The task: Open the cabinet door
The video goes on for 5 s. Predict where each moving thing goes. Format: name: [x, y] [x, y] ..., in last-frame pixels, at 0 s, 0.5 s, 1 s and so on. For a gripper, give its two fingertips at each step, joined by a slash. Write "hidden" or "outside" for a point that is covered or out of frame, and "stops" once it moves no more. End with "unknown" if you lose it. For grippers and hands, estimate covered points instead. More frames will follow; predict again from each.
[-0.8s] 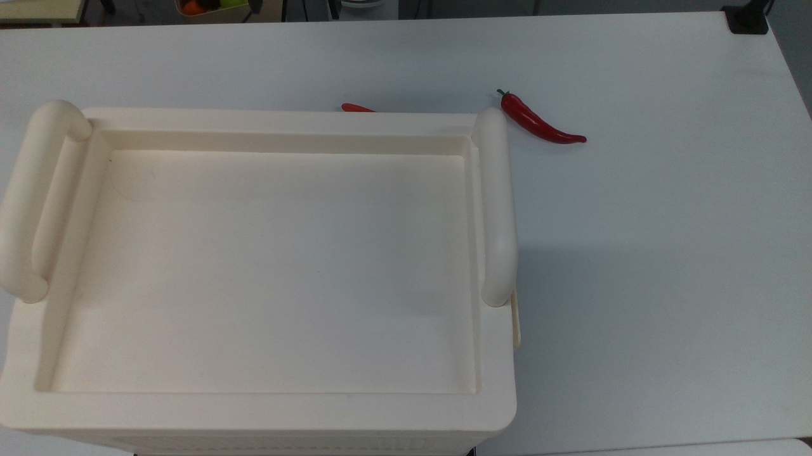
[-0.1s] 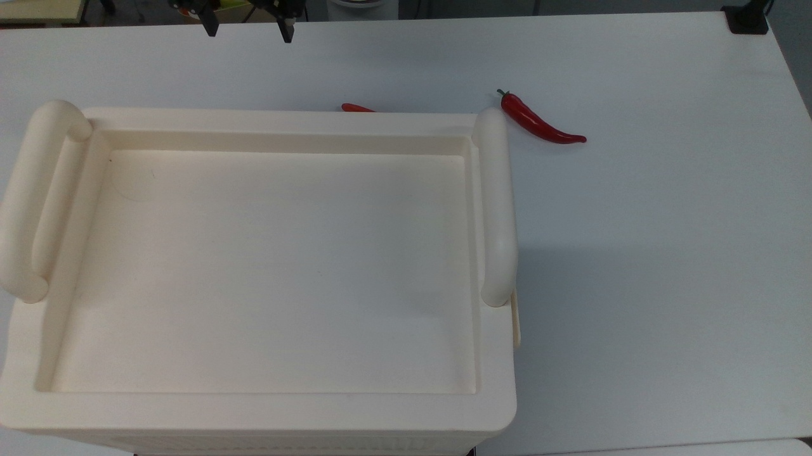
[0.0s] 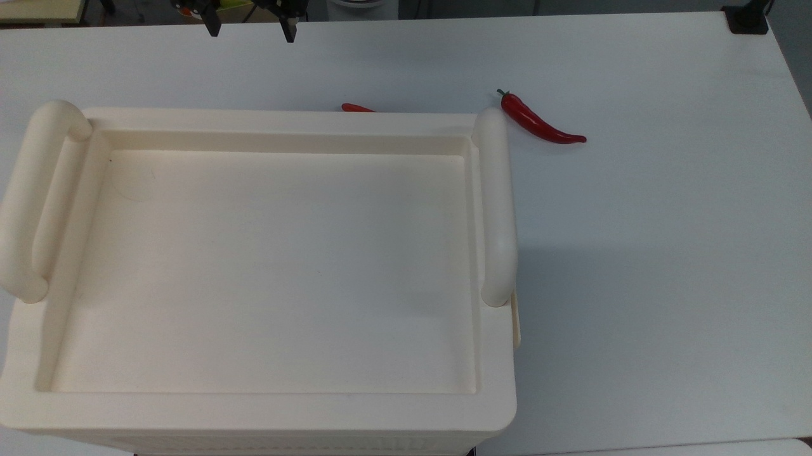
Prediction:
gripper: [224, 34]/[292, 38] [234, 24]/[306, 30] [241, 26]/[314, 30] [257, 32]/[331, 33] [293, 56]/[368, 52] [333, 101]/[408, 93] [374, 150]/[439, 142] [416, 179]/[457, 174] [414, 181]/[436, 179] [417, 181]/[430, 179] [413, 160]/[426, 159]

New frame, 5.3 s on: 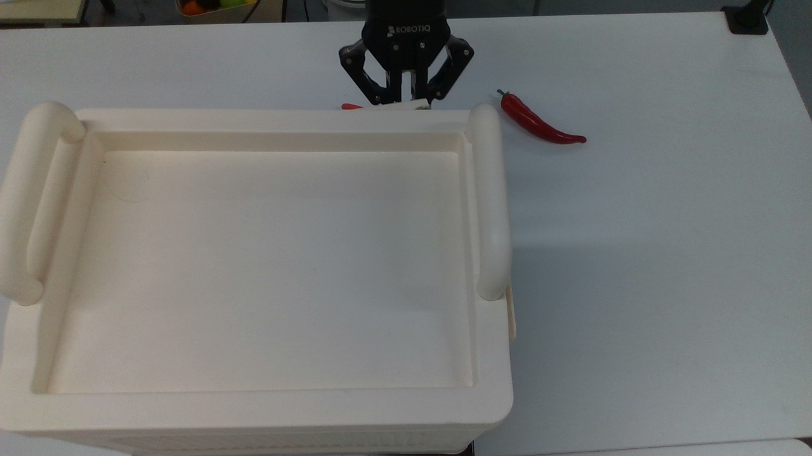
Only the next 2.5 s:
cream cabinet door: [282, 142] [243, 101] [209, 81] [186, 72] [170, 69] [160, 68]
cream cabinet with two top handles: [254, 276] [221, 272] stops
gripper: [403, 137]/[416, 135] [308, 71]/[330, 68] outside outside outside outside

